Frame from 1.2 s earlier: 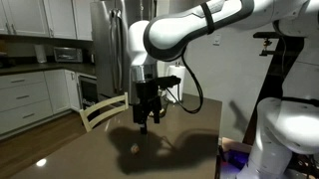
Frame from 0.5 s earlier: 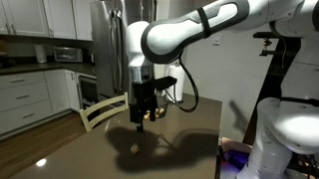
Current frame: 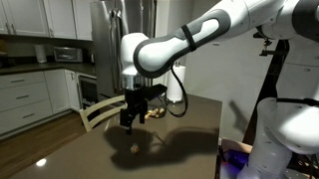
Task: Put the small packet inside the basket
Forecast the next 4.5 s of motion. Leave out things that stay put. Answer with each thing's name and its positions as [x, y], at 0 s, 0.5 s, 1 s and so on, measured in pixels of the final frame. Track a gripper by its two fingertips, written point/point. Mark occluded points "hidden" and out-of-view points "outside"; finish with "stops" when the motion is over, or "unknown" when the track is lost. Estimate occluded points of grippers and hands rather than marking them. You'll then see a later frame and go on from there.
small orange packet: [135, 149] [135, 149] [135, 149] [135, 149] [133, 148] [134, 130] [135, 105] [147, 95] [157, 88] [157, 101]
gripper: [142, 123]/[130, 133] [139, 129]/[127, 139] [140, 138]/[128, 149] [140, 147]/[132, 156] [135, 150]/[131, 154] [133, 133]/[130, 136] [136, 107]/[133, 109] [148, 96]/[145, 97] [159, 90]/[156, 90] [161, 91]/[156, 91]

